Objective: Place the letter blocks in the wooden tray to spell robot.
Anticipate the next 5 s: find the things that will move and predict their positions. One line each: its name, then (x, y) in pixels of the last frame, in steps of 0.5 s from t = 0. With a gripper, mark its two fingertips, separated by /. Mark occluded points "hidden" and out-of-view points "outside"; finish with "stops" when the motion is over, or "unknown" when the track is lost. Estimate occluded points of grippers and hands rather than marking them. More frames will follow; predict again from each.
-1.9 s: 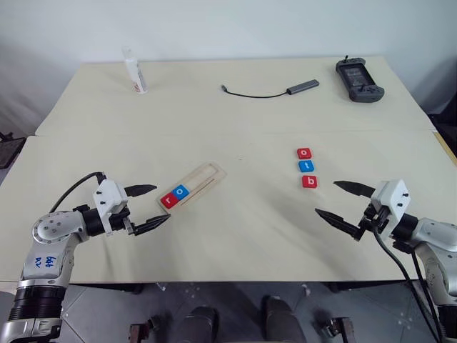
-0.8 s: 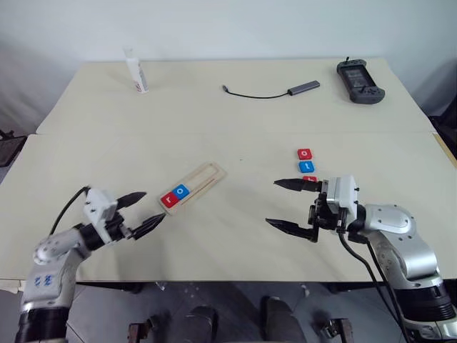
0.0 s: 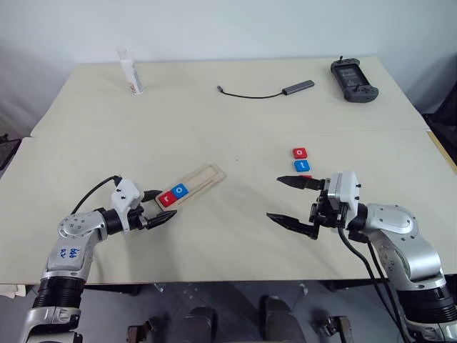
wooden tray: (190, 187) (236, 199) (245, 207) (249, 213) (248, 213) stops
red letter r block: (167, 199) (207, 203) (216, 208) (222, 212) (221, 212) stops
blue letter o block: (179, 191) (224, 199) (233, 205) (238, 211) (236, 211) stops
red letter b block: (306, 182) (313, 183) (310, 182) (306, 182) (305, 181) (303, 181) (303, 180) (302, 180) (305, 187) (309, 197) (311, 202)
left gripper: (162, 191)/(177, 211) (207, 192)/(212, 220) (195, 191)/(201, 219) (181, 189)/(190, 217) (177, 186)/(189, 215) (176, 180)/(192, 207) (182, 179)/(196, 207) (188, 177)/(201, 207) (191, 178)/(203, 208) (195, 180)/(206, 210) (199, 182)/(209, 214)
right gripper: (276, 179)/(266, 214) (313, 189)/(301, 223) (356, 206)/(334, 232) (393, 211)/(361, 229) (341, 152)/(313, 166) (311, 154)/(288, 163) (310, 164)/(289, 172) (308, 175)/(289, 181) (314, 176)/(297, 185) (324, 175)/(302, 191) (320, 177)/(305, 204)

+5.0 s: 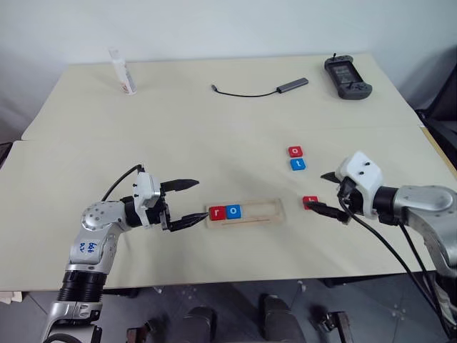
red letter b block: (311, 202) (310, 201) (293, 203) (255, 209) (248, 210) (248, 210) (248, 210) (247, 210) stops
red letter o block: (295, 152) (295, 152) (296, 152) (296, 152) (296, 152) (296, 152) (296, 152) (293, 152) (290, 151) (288, 151) (297, 136)
left gripper: (199, 182)/(209, 214) (200, 189)/(210, 221) (196, 193)/(206, 226) (191, 194)/(203, 226) (190, 192)/(202, 223) (189, 188)/(202, 218) (189, 185)/(201, 214) (190, 182)/(203, 211) (188, 182)/(203, 211) (189, 182)/(204, 211) (194, 180)/(208, 210)
right gripper: (320, 177)/(305, 204) (309, 188)/(305, 206) (288, 195)/(288, 211) (252, 197)/(253, 219) (286, 198)/(278, 219) (339, 198)/(319, 217) (391, 199)/(359, 215) (338, 153)/(310, 168) (312, 144)/(286, 155) (298, 147)/(281, 152) (305, 135)/(290, 140)

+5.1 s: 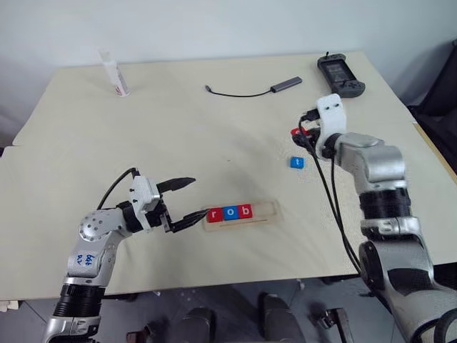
red letter o block: (299, 133) (318, 209) (315, 212) (298, 208) (280, 202) (269, 204) (267, 208) (266, 211) (261, 210) stops
blue letter t block: (297, 162) (299, 163) (302, 164) (300, 163) (300, 163) (302, 164) (303, 164) (305, 165) (298, 163) (295, 162) (303, 172)
left gripper: (196, 179)/(209, 210) (206, 182)/(216, 214) (206, 184)/(216, 216) (202, 188)/(212, 220) (200, 191)/(212, 222) (199, 192)/(210, 224) (197, 192)/(209, 224) (191, 189)/(204, 219) (186, 184)/(201, 213) (188, 186)/(203, 215) (192, 186)/(206, 216)
right gripper: (308, 131)/(292, 137) (326, 208)/(311, 213) (328, 195)/(302, 210) (309, 195)/(297, 217) (283, 193)/(280, 211) (283, 192)/(280, 208) (317, 183)/(305, 204) (361, 186)/(336, 208) (342, 166)/(316, 179) (303, 161)/(280, 169) (309, 170)/(288, 174)

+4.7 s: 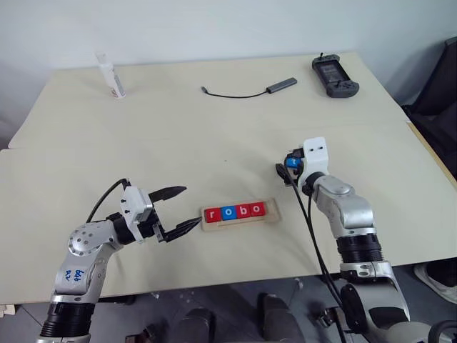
blue letter t block: (293, 162) (310, 179) (319, 192) (317, 200) (316, 205) (296, 203) (279, 205) (276, 209) (276, 209) (272, 209) (272, 209)
left gripper: (187, 188)/(202, 218) (195, 185)/(209, 215) (200, 184)/(212, 215) (199, 185)/(211, 217) (198, 187)/(210, 220) (196, 189)/(209, 221) (194, 189)/(208, 221) (192, 189)/(206, 220) (192, 189)/(206, 220) (191, 189)/(206, 221) (175, 195)/(190, 225)
right gripper: (298, 160)/(276, 165) (317, 176)/(297, 180) (324, 187)/(309, 195) (316, 191)/(309, 211) (311, 196)/(310, 217) (292, 195)/(292, 212) (275, 194)/(275, 215) (280, 198)/(281, 218) (288, 208)/(288, 212) (278, 207)/(278, 210) (307, 196)/(302, 219)

